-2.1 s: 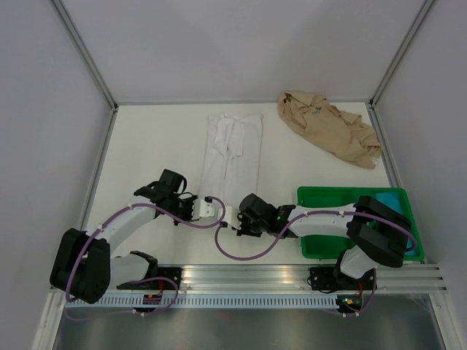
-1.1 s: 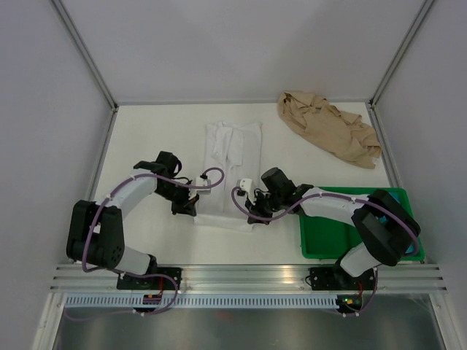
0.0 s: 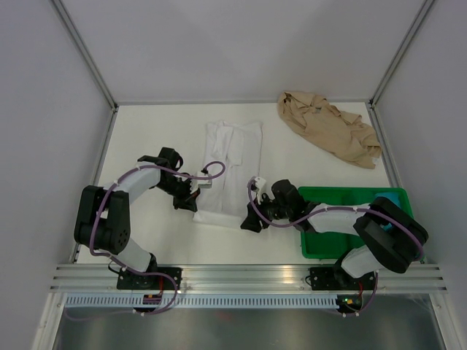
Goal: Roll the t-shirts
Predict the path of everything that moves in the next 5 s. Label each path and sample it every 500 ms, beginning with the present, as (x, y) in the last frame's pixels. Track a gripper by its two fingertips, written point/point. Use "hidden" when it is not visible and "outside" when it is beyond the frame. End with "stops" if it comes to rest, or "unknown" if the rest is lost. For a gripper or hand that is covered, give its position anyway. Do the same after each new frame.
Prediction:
white t-shirt: (230, 176) (230, 176) (230, 172) (229, 170) (229, 169) (229, 167) stops
robot's left gripper: (197, 210)/(197, 210) (197, 210)/(197, 210) (198, 206)/(198, 206) (195, 197)/(196, 203) (194, 184)/(196, 187) (212, 198)/(213, 200) (214, 200)/(214, 201) (215, 199)/(215, 200) (214, 199)/(215, 200) (208, 196)/(209, 198) (202, 177)/(205, 181)
robot's right gripper: (241, 226)/(246, 219) (246, 225)/(246, 225) (248, 218)/(248, 218) (249, 213)/(249, 213) (249, 212)/(249, 212) (250, 210)/(250, 210) (251, 206)/(255, 205) (241, 198)/(241, 198) (245, 203)/(245, 203) stops

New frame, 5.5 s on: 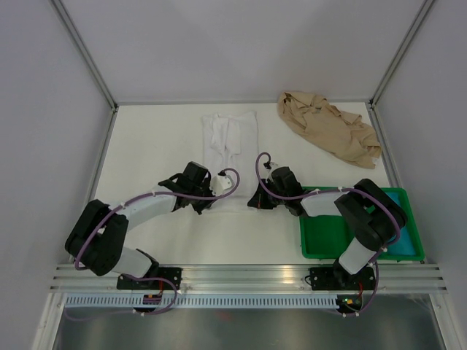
robot's left gripper: (210, 205)/(210, 205) (209, 201)/(209, 201) (208, 193)/(211, 200) (203, 205)/(203, 220) (205, 203)/(205, 213) (207, 207)/(207, 207) (205, 206)/(205, 206) (205, 210)/(205, 210) stops
robot's right gripper: (249, 204)/(249, 204) (249, 204)/(249, 204) (250, 204)/(250, 204) (250, 205)/(250, 205) (249, 205)/(249, 205) (249, 205)/(249, 205) (248, 196)/(253, 192) (247, 213)/(249, 202) (257, 215)/(259, 202) (260, 224)/(260, 210) (254, 217)/(253, 206)

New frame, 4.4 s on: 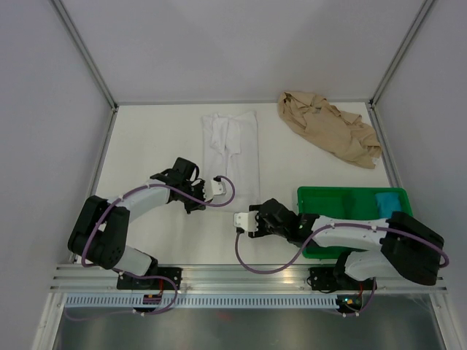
white t-shirt: (230, 163) (230, 163) (230, 166) (228, 185) (228, 185) (228, 184) (228, 183) (229, 181) stops
robot's left gripper: (205, 208)/(205, 208) (205, 210)/(205, 210) (205, 213)/(205, 213) (196, 230)/(196, 230) (199, 223)/(199, 223) (199, 221)/(199, 221) (199, 221)/(199, 221) (200, 217)/(200, 217) (200, 217)/(200, 217) (200, 214)/(200, 214) (199, 208)/(201, 211)
robot's right gripper: (259, 221)/(259, 208) (255, 219)/(255, 206) (254, 212)/(254, 212) (250, 234)/(250, 234) (251, 217)/(251, 217) (252, 219)/(256, 213) (254, 217)/(254, 217) (256, 217)/(259, 215) (249, 210)/(249, 210) (239, 211)/(239, 211) (246, 213)/(246, 213)

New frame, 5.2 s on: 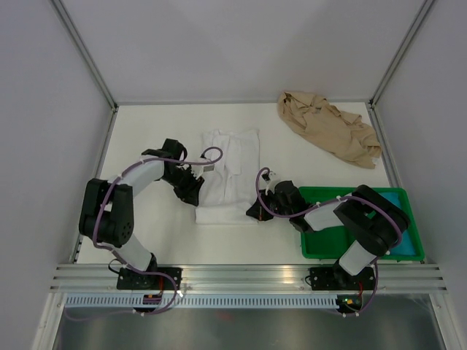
white t-shirt: (229, 178) (229, 177) (229, 177) (230, 177) (231, 176) (231, 177) (231, 178) (226, 193) (223, 198) stops
robot's left gripper: (196, 201)/(198, 204) (212, 214)/(213, 223) (205, 218)/(205, 229) (207, 218)/(207, 218) (205, 213)/(205, 213) (205, 213)/(205, 213) (205, 215)/(205, 215) (198, 230)/(198, 230) (195, 236)/(195, 236) (199, 227)/(199, 227) (200, 224)/(200, 224)
robot's right gripper: (246, 213)/(246, 213) (246, 212)/(246, 212) (246, 212)/(246, 212) (247, 213)/(247, 213) (243, 213)/(248, 206) (251, 235)/(253, 222) (254, 224)/(254, 224) (249, 235)/(249, 235) (253, 233)/(253, 233) (254, 220)/(254, 220) (248, 218)/(259, 205)

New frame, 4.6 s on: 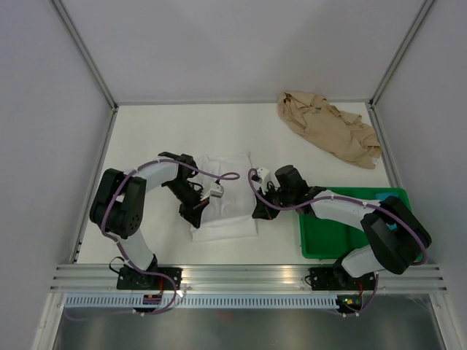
robot's left gripper: (199, 227)/(199, 227) (200, 224)/(200, 224) (200, 215)/(201, 221) (198, 218)/(198, 218) (200, 216)/(200, 216) (200, 216)/(200, 216) (196, 210)/(198, 214) (212, 203)/(214, 216) (205, 219)/(206, 232) (202, 221)/(202, 221) (197, 222)/(197, 222)
robot's right gripper: (253, 216)/(253, 215) (246, 218)/(255, 208) (248, 219)/(248, 219) (251, 220)/(251, 220) (256, 216)/(258, 215) (249, 215)/(249, 215) (248, 216)/(248, 216) (248, 215)/(248, 215) (248, 215)/(248, 215) (246, 205)/(250, 200) (246, 243)/(247, 229)

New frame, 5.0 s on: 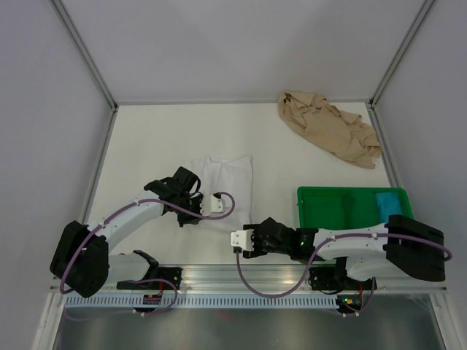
white t-shirt: (222, 194) (222, 196) (224, 206) stops
robot's left gripper: (197, 223)/(197, 223) (198, 225)/(198, 225) (191, 233)/(191, 233) (195, 232)/(195, 232) (198, 222)/(197, 231) (195, 235)/(195, 235) (196, 228)/(196, 228) (197, 227)/(197, 227) (195, 220)/(196, 223) (193, 225)/(193, 225) (194, 227)/(194, 227)
robot's right gripper: (247, 244)/(247, 230) (245, 232)/(246, 226) (239, 241)/(239, 241) (245, 238)/(245, 238) (248, 237)/(248, 237) (248, 239)/(248, 239) (253, 228)/(257, 226) (250, 227)/(257, 220) (249, 223)/(249, 223) (247, 230)/(247, 230) (249, 226)/(249, 226)

